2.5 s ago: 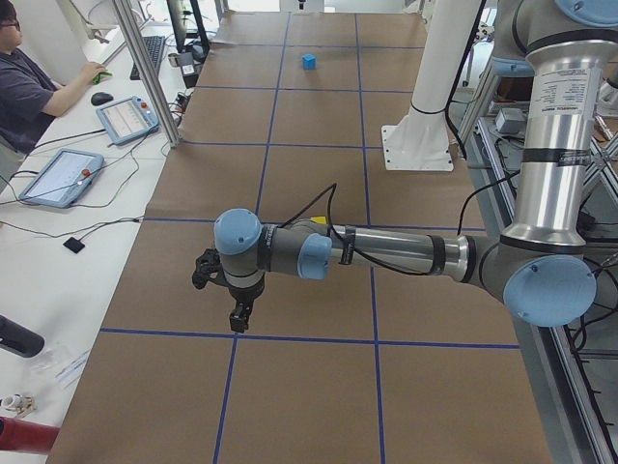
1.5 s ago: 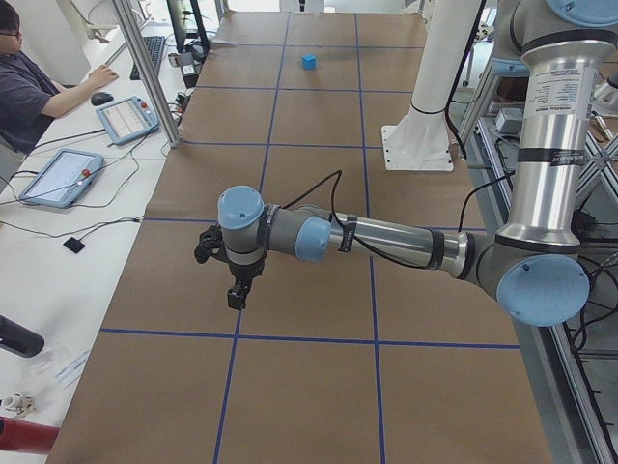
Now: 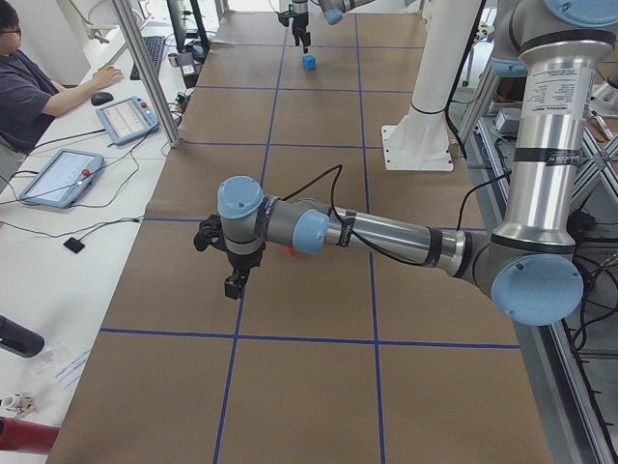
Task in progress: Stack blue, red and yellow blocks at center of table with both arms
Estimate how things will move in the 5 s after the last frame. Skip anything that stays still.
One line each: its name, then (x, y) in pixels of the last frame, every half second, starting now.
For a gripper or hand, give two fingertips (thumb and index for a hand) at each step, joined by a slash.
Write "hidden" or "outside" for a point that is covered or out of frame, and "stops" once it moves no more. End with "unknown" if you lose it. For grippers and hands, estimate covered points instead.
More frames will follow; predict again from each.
blue block: (309, 62) (309, 62) (309, 62) (309, 62) (304, 62) (296, 63) (287, 64) (281, 87) (286, 110) (291, 125) (293, 132)
robot's right gripper: (306, 56)/(299, 50) (312, 60)/(304, 53) (315, 63)/(307, 57) (316, 65)/(308, 59) (315, 67)/(309, 62) (310, 67)/(305, 64) (293, 68)/(289, 64) (285, 90)/(283, 84) (288, 121)/(291, 114) (296, 132)/(298, 124) (296, 140)/(297, 132)

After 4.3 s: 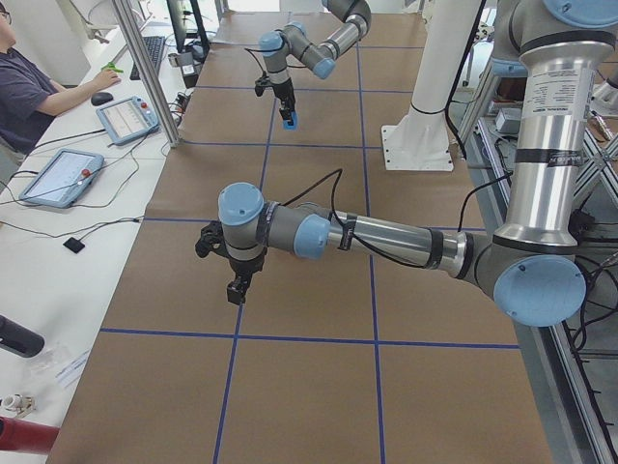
blue block: (290, 121) (292, 129) (294, 134) (297, 138) (299, 141) (299, 141) (299, 141) (299, 141) hidden hidden hidden
hand on the right: (112, 72)/(122, 78) (110, 72)/(120, 78) (108, 70)/(117, 77) (106, 67)/(115, 74) (104, 65)/(112, 72) (101, 64)/(109, 70) (98, 64)/(105, 68) (94, 64)/(102, 66) (92, 62)/(100, 65) stops
robot's left gripper: (241, 300)/(258, 271) (242, 302)/(258, 273) (242, 302)/(258, 273) (242, 303)/(258, 274) (242, 304)/(258, 274) (238, 299)/(253, 270) (243, 269)/(253, 242) (270, 230)/(271, 206) (285, 227)/(281, 206) (283, 241)/(276, 221) (285, 246)/(276, 227)
robot's right gripper: (293, 128)/(295, 121) (296, 137)/(298, 129) (297, 141)/(298, 133) (299, 143)/(300, 135) (301, 147)/(303, 136) (292, 134)/(295, 123) (274, 88)/(280, 79) (273, 61)/(276, 52) (278, 50)/(277, 40) stops

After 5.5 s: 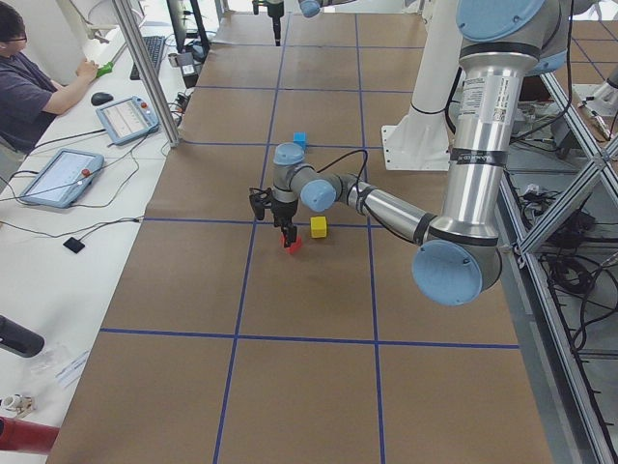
red block: (291, 242) (291, 242) (291, 242) (286, 231) (281, 218) (275, 206) (282, 169) (288, 130) (294, 127) (297, 130) (298, 132)
hand on the right: (89, 61)/(98, 65) (93, 62)/(102, 66) (97, 64)/(106, 67) (86, 68)/(94, 73) (72, 73)/(80, 79) (59, 78)/(66, 86) (54, 78)/(62, 83) (49, 77)/(59, 81) (49, 79)/(59, 81) (55, 77)/(65, 80) (64, 73)/(75, 77)
hand on the left: outside outside outside outside outside (68, 89)/(74, 93) (58, 65)/(65, 69) (47, 39)/(55, 44) (41, 33)/(49, 39) (43, 35)/(51, 40) (54, 43)/(62, 43)
robot's left gripper: (288, 247)/(279, 229) (290, 248)/(282, 229) (295, 249)/(287, 231) (296, 248)/(289, 231) (294, 245)/(290, 235) (281, 216)/(278, 205) (282, 159)/(281, 150) (293, 130)/(294, 122) (300, 134)/(301, 126) stops

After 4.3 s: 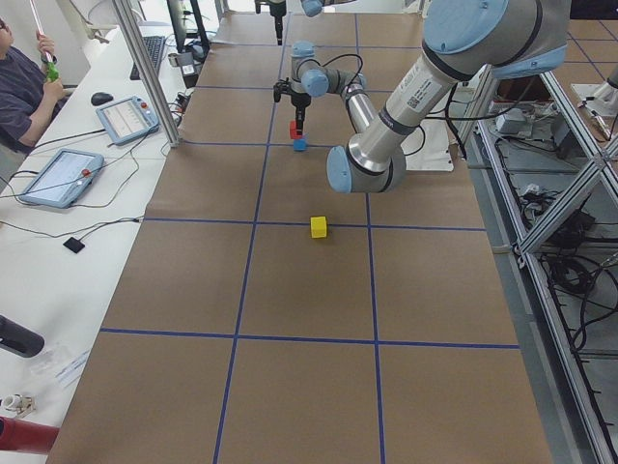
hand on the right: (50, 79)/(60, 82) (60, 75)/(70, 79) (69, 71)/(80, 75) (79, 68)/(90, 71) (88, 67)/(99, 70) (97, 66)/(107, 68) (95, 65)/(105, 67) stops
hand on the left: (38, 32)/(46, 39) (49, 39)/(57, 41) (59, 46)/(67, 44) (69, 54)/(76, 47) (63, 63)/(70, 62) (56, 73)/(64, 77) outside outside outside outside outside
robot's left gripper: (300, 136)/(301, 129) (300, 137)/(301, 129) (301, 136)/(302, 128) (302, 138)/(303, 127) (300, 135)/(301, 121) (296, 145)/(299, 130) (296, 169)/(300, 154) (300, 200)/(304, 182) (300, 215)/(304, 197) (300, 225)/(303, 208) (301, 228)/(304, 211)

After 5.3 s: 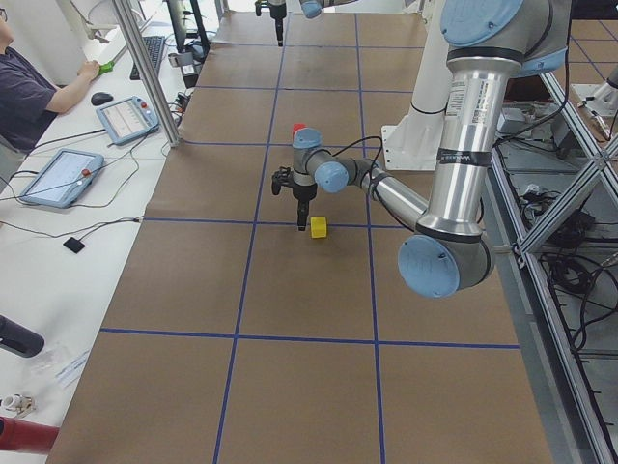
yellow block: (319, 227) (319, 227) (319, 227) (319, 227) (320, 220) (321, 214) (316, 192) (304, 149) (296, 119) stops
hand on the right: (92, 62)/(100, 66) (86, 69)/(95, 73) (84, 72)/(93, 75) (84, 73)/(93, 76) (84, 73)/(95, 79) (85, 74)/(96, 81) (85, 74)/(98, 83) (86, 73)/(99, 83) (86, 73)/(100, 82) stops
robot's left gripper: (302, 232)/(305, 214) (305, 233)/(306, 215) (310, 234)/(310, 215) (317, 235)/(318, 217) (320, 234)/(321, 218) (322, 230)/(322, 219) (316, 195)/(316, 184) (302, 140)/(302, 131) (295, 126)/(296, 117) stops

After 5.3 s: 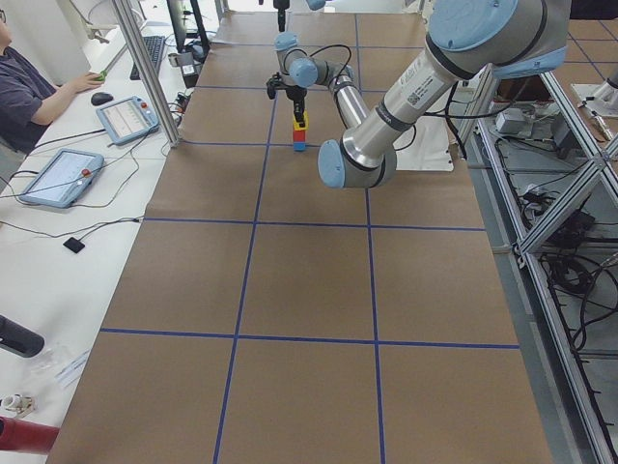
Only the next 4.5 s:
robot's left gripper: (303, 128)/(304, 120) (304, 128)/(305, 119) (301, 129)/(302, 114) (286, 134)/(288, 117) (241, 191)/(251, 172) (189, 291)/(208, 263) (184, 327)/(208, 297) (208, 344)/(229, 312) (209, 344)/(230, 313) (215, 349)/(233, 316)
robot's right gripper: (283, 42)/(283, 34) (283, 42)/(283, 33) (283, 42)/(283, 33) (283, 41)/(283, 32) (284, 40)/(284, 32) (285, 37)/(286, 29) (289, 24)/(292, 17) (298, 14)/(301, 7) stops

